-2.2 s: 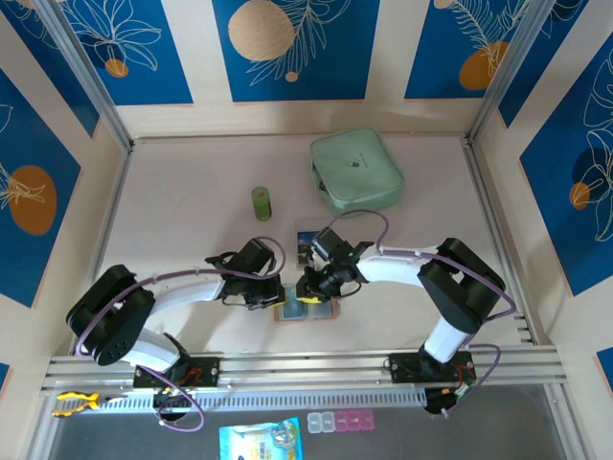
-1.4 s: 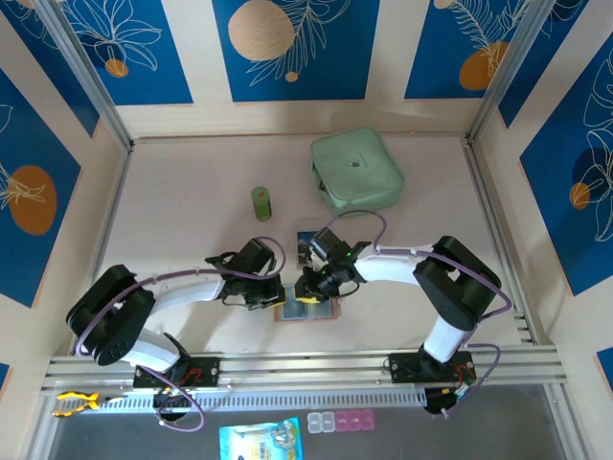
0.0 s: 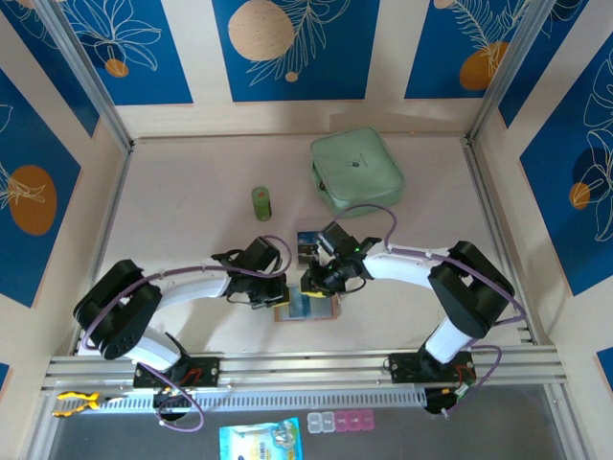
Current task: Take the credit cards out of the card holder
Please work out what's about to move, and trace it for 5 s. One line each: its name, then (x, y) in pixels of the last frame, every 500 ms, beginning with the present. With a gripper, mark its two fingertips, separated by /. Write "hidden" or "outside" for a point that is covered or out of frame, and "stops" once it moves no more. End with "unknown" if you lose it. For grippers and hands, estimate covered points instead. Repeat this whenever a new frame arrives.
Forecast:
blue credit card: (300, 302) (300, 302) (301, 302) (304, 301) (308, 300) (310, 300) (311, 299) (311, 297) (312, 295) (313, 293) (317, 266)
robot's right gripper: (309, 282)/(315, 284) (309, 287)/(317, 289) (310, 291)/(316, 293) (310, 291)/(312, 292) (318, 287)/(319, 288) (327, 287)/(328, 287) (319, 288)/(323, 288) (319, 285)/(320, 285) (322, 284)/(323, 284) (322, 282)/(323, 282) (330, 254)/(330, 254)

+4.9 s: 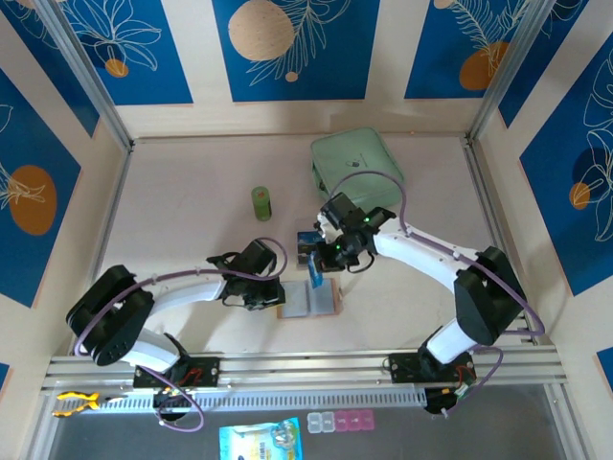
blue credit card: (315, 270) (325, 247) (314, 234) stops
robot's right gripper: (327, 260)/(327, 260) (340, 240)/(340, 239) (329, 222)/(329, 221) (331, 224)/(331, 223) (330, 223)/(331, 219) (329, 230)/(332, 227) (326, 250)/(326, 250) (327, 267)/(328, 267) (315, 278)/(317, 278) (303, 280)/(308, 282) (299, 284)/(304, 285)

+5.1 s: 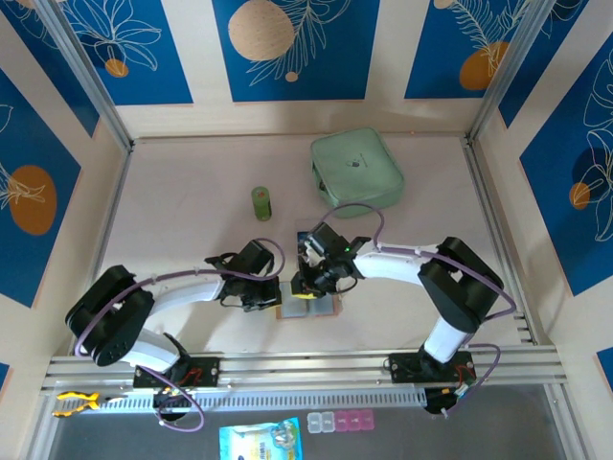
robot's left gripper: (278, 299)/(278, 299) (278, 299)/(278, 299) (278, 299)/(278, 299) (277, 299)/(277, 299) (282, 290)/(288, 288) (291, 289)/(296, 288) (293, 292)/(297, 290) (306, 287)/(310, 286) (322, 287)/(329, 285) (316, 286)/(324, 284) (295, 287)/(299, 286)
robot's right gripper: (298, 285)/(304, 286) (301, 289)/(309, 291) (305, 290)/(313, 291) (309, 289)/(317, 290) (311, 289)/(318, 290) (311, 289)/(318, 290) (313, 284)/(320, 285) (327, 272)/(334, 274) (340, 270)/(347, 272) (338, 273)/(345, 275) (321, 280)/(327, 281)

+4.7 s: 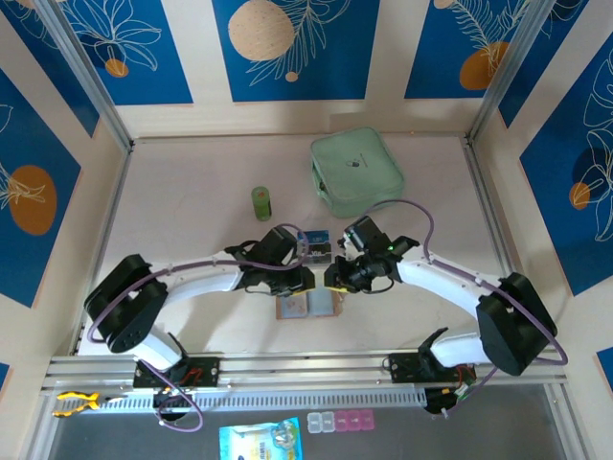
robot's left gripper: (306, 285)/(313, 283) (289, 291)/(291, 290) (285, 294)/(286, 294) stops
robot's right gripper: (332, 277)/(339, 279) (316, 282)/(322, 284) (308, 286)/(315, 288) (306, 287)/(312, 288) (303, 289)/(309, 290) (306, 288)/(312, 290) (309, 289)/(315, 290) (308, 286)/(315, 287) (304, 284)/(311, 285) (304, 287)/(311, 288) (299, 288)/(306, 289)

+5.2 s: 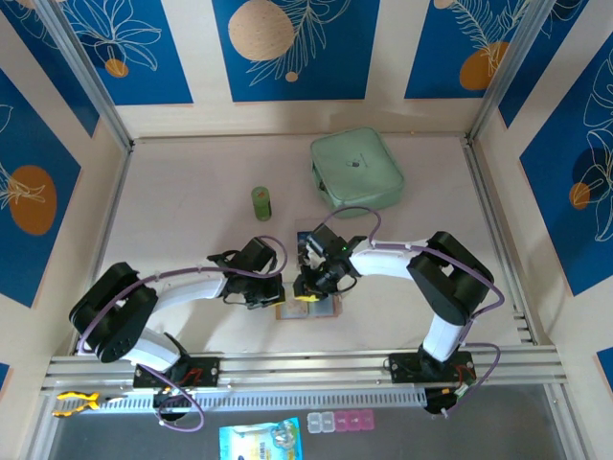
pale pink credit card: (296, 299) (298, 299) (299, 299) (300, 299) (301, 299) (301, 299) (301, 298) (305, 299) (314, 288) (320, 259) (319, 224)
robot's right gripper: (302, 289)/(308, 290) (305, 289)/(312, 289) (305, 281)/(311, 282) (313, 287)/(320, 288) (312, 289)/(319, 290) (313, 290)/(322, 292) (310, 289)/(315, 291) (317, 288)/(318, 288) (327, 278)/(327, 278) (334, 254)/(334, 254) (334, 219)/(334, 218)

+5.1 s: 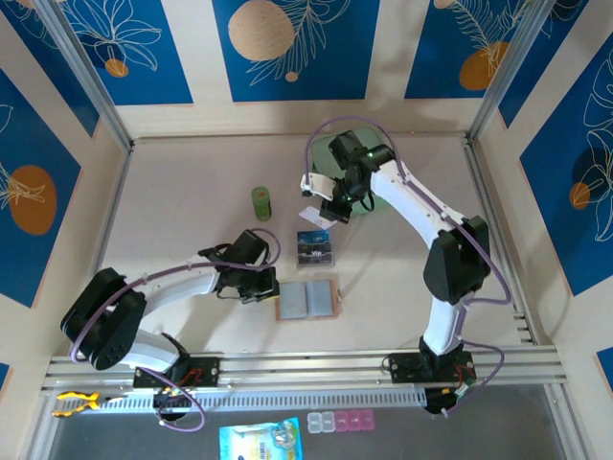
robot's right gripper: (333, 210)/(333, 209) (332, 205)/(332, 205) (332, 215)/(332, 215) (327, 219)/(327, 213) (327, 213)/(328, 206) (323, 220)/(324, 209) (324, 223)/(327, 210) (324, 218)/(327, 204) (323, 210)/(326, 197) stops

